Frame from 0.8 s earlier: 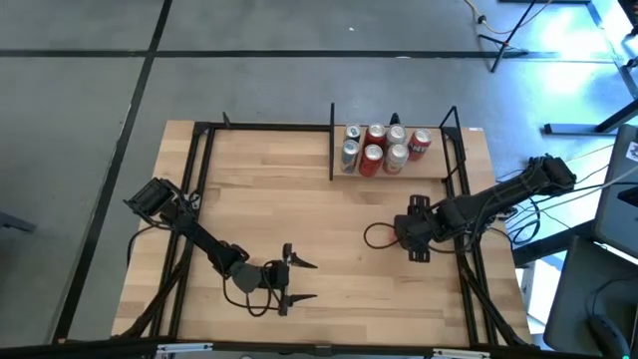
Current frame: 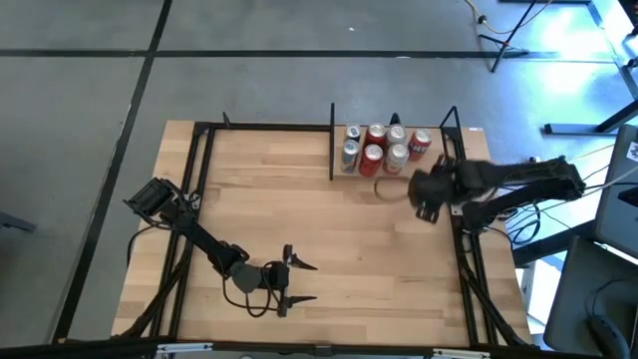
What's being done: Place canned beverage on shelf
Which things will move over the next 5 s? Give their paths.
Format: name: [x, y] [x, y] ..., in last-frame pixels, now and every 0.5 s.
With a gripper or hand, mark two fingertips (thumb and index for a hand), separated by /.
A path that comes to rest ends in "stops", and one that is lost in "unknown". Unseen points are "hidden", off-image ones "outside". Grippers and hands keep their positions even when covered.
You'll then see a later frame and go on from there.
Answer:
robot's left gripper: [318, 270]/[317, 296] [318, 270]/[317, 296] [318, 270]/[317, 296] [318, 270]/[317, 296] [318, 270]/[317, 296] [321, 261]/[321, 283] [307, 245]/[307, 246] [287, 229]/[287, 230] [273, 225]/[273, 225] [271, 225]/[271, 225] [257, 213]/[257, 213]
robot's right gripper: [421, 198]/[428, 181] [422, 171]/[434, 157] [416, 164]/[428, 152] [413, 163]/[424, 149] [419, 162]/[432, 145] [393, 180]/[400, 166] [386, 193]/[386, 193] [393, 195]/[393, 195] [399, 198]/[399, 198] stops

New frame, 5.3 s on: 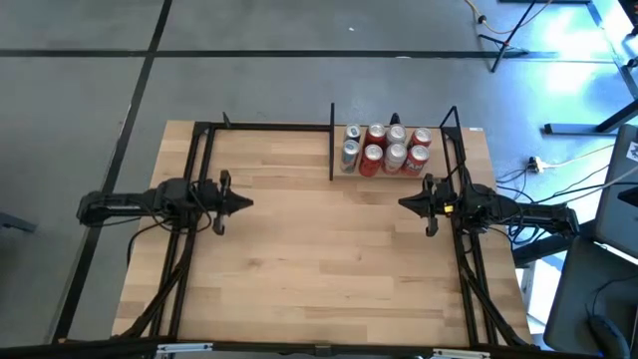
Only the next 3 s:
human hand: outside outside [615, 341]/[626, 331] [610, 349]/[617, 332] [600, 354]/[602, 330] stops

